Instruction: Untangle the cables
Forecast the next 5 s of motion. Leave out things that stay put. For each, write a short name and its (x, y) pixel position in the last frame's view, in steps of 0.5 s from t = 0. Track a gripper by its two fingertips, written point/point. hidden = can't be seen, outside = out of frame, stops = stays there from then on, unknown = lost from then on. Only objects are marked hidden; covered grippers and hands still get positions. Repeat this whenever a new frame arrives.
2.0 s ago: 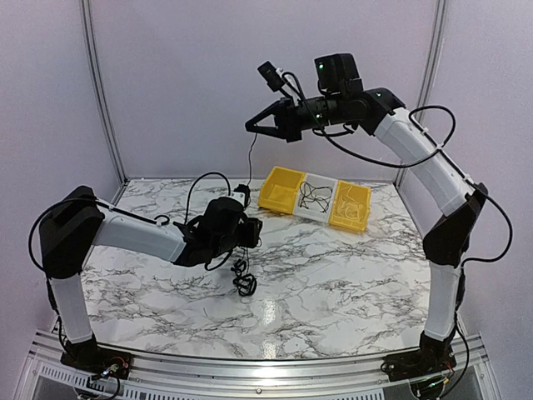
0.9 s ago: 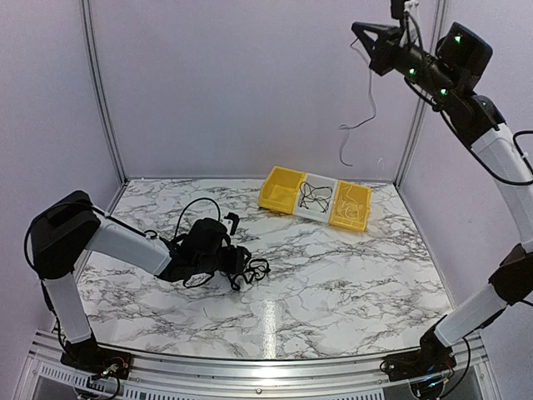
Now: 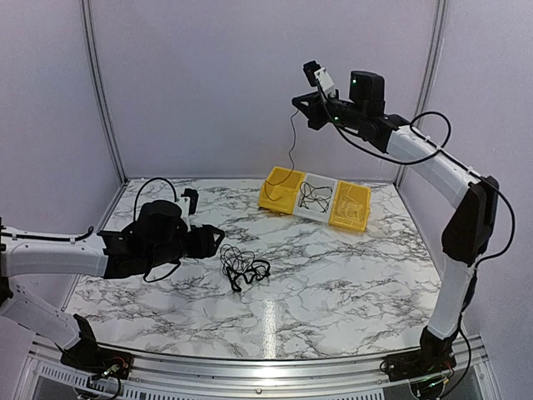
short thin black cable: (283, 165) (291, 167) (284, 181) (281, 191) stops
thick flat black cable: (248, 273) (248, 273) (248, 273) (248, 273) (248, 273) (248, 273) (248, 273) (249, 272) (259, 248) (266, 177) (251, 154)
long thin black cable: (236, 259) (236, 259) (236, 259) (236, 259) (236, 259) (236, 259) (236, 259) (239, 260) (261, 252) (270, 247) (269, 265)
robot's left gripper: (203, 234)/(223, 234) (186, 239)/(206, 238) (188, 245)/(208, 243) (190, 252)/(211, 251) (188, 254)/(210, 253) (197, 265)/(219, 265) (211, 271)/(234, 270) (214, 270)/(238, 268) (241, 257)/(260, 255) (250, 265)/(261, 263) (218, 257)/(236, 257)
robot's right gripper: (294, 102)/(294, 102) (286, 113)/(286, 113) (280, 141)/(280, 141) (277, 167)/(277, 167) (279, 171)/(291, 162) (281, 207)/(284, 197) (263, 262)/(264, 252) (262, 260)/(262, 260) (254, 221)/(254, 221) (257, 101)/(257, 100) (264, 96)/(264, 96)

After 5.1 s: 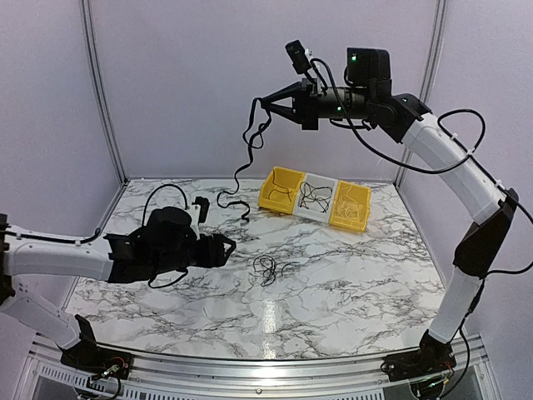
thick flat black cable: (247, 156) (269, 168) (287, 149) (296, 138) (279, 115) (283, 83) (318, 96) (327, 119) (323, 137) (321, 161) (315, 188)
long thin black cable: (269, 269) (273, 268) (276, 254) (290, 227) (270, 250) (259, 262) (257, 262) stops
robot's left gripper: (214, 245)/(235, 246) (206, 228)/(231, 233) (204, 235)/(228, 239) (209, 240)/(233, 245) (240, 229)/(266, 237) (245, 233)/(252, 234) (234, 251)/(249, 254) (227, 251)/(245, 253) (223, 250)/(241, 252) (222, 252)/(241, 254) (218, 255)/(238, 257)
robot's right gripper: (263, 103)/(263, 103) (261, 112)/(262, 112) (293, 90)/(293, 90) (297, 82)/(297, 82) (283, 40)/(283, 40) (302, 1)/(302, 1) (344, 5)/(344, 5) (336, 67)/(336, 67) (331, 99)/(332, 99) (327, 120)/(327, 119) (321, 163)/(321, 163)

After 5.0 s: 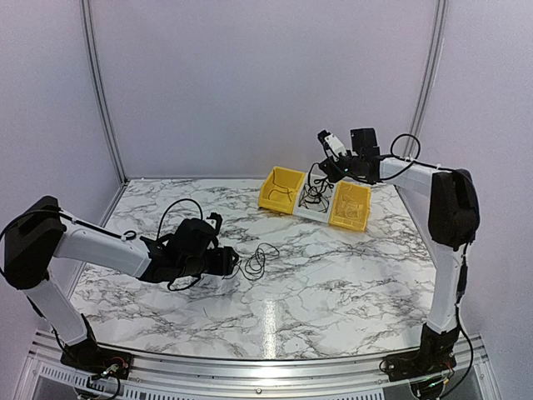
long thin black cable: (254, 262) (254, 262) (253, 263) (251, 263) (242, 259) (232, 246) (230, 223) (227, 200) (231, 174) (222, 148) (181, 184)
robot's left gripper: (218, 256)/(237, 257) (217, 257)/(237, 259) (214, 253)/(234, 255) (226, 258)/(227, 258) (220, 225)/(220, 225) (218, 171)/(219, 171) (223, 122)/(223, 122) (226, 79)/(226, 79) (202, 13)/(202, 13) outside (84, 51)/(84, 50)
robot's right gripper: (321, 167)/(321, 167) (320, 185)/(325, 181) (332, 189)/(338, 178) (274, 251)/(275, 238) (244, 241)/(245, 221) (217, 236)/(216, 219) (212, 233)/(212, 225) (216, 249)/(221, 239) (235, 254)/(239, 248) (289, 230)/(292, 227) (327, 227)/(335, 219)

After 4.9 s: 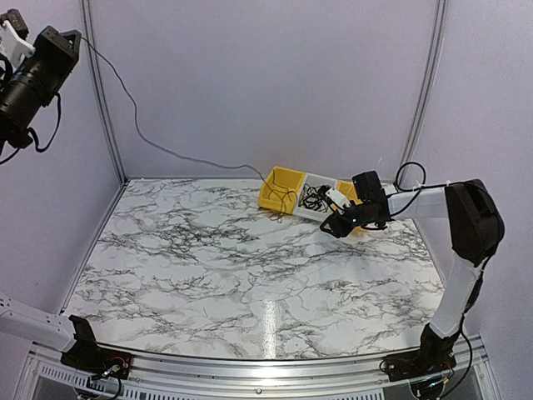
long thin black cable: (199, 156) (149, 251) (147, 277) (160, 267) (181, 242) (191, 236) (197, 226) (224, 170) (258, 132) (263, 151) (271, 133)
robot's left gripper: (79, 35)/(80, 35) (121, 176)/(121, 175) (128, 208)/(128, 208) (170, 179)/(170, 179) (188, 112)/(188, 112) (190, 107)/(190, 107) (189, 106)/(189, 106) (154, 187)/(173, 172) (146, 225)/(163, 210) (148, 225)/(164, 211) (151, 226)/(167, 213)
robot's right gripper: (322, 228)/(331, 220) (325, 234)/(329, 227) (278, 245)/(278, 235) (232, 212)/(233, 196) (203, 214)/(205, 198) (199, 198)/(203, 185) (209, 174)/(209, 174) (241, 102)/(241, 102) (265, 58)/(266, 58) (290, 73)/(290, 73) (298, 52)/(298, 52)

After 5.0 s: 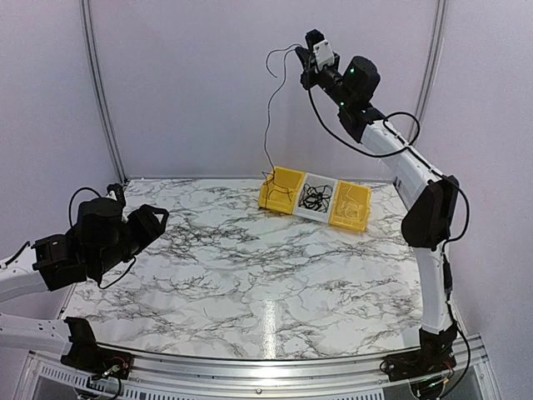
long thin black cable: (272, 132) (271, 128) (257, 128) (249, 145) (244, 152) (243, 159) (267, 137) (279, 133) (281, 151) (278, 172) (278, 179)
robot's left gripper: (151, 226)/(167, 213) (154, 228)/(170, 214) (156, 226)/(172, 213) (157, 226)/(174, 214) (159, 225)/(176, 212) (159, 224)/(175, 210) (162, 227)/(179, 214) (165, 228)/(182, 216) (164, 227)/(181, 213) (163, 228)/(178, 215) (162, 230)/(177, 216)
robot's right gripper: (298, 51)/(298, 51) (294, 40)/(295, 39) (268, 51)/(268, 50) (263, 58)/(263, 57) (254, 92)/(254, 92) (251, 78)/(251, 78) (290, 50)/(290, 50) (301, 45)/(301, 45) (302, 85)/(302, 85) (298, 138)/(298, 138) (302, 149)/(302, 149)

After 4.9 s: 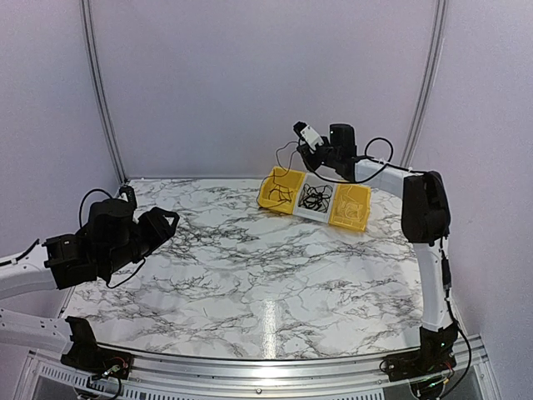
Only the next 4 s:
long thin black cable: (277, 181) (285, 165) (287, 162) (285, 172) (280, 184) (278, 189) (279, 193) stops
robot's left gripper: (162, 229)/(177, 216) (162, 232)/(177, 218) (165, 233)/(181, 221) (166, 234)/(182, 221) (163, 233)/(178, 220) (163, 234)/(177, 221) (164, 233)/(179, 220) (172, 230)/(191, 218) (163, 201)/(197, 198)
robot's right gripper: (300, 150)/(300, 149) (309, 118)/(310, 117) (314, 110)/(314, 109) (306, 137)/(306, 137) (295, 158)/(295, 158) (286, 171)/(287, 171) (289, 188)/(291, 185) (313, 168)/(320, 157) (361, 172)/(386, 159)

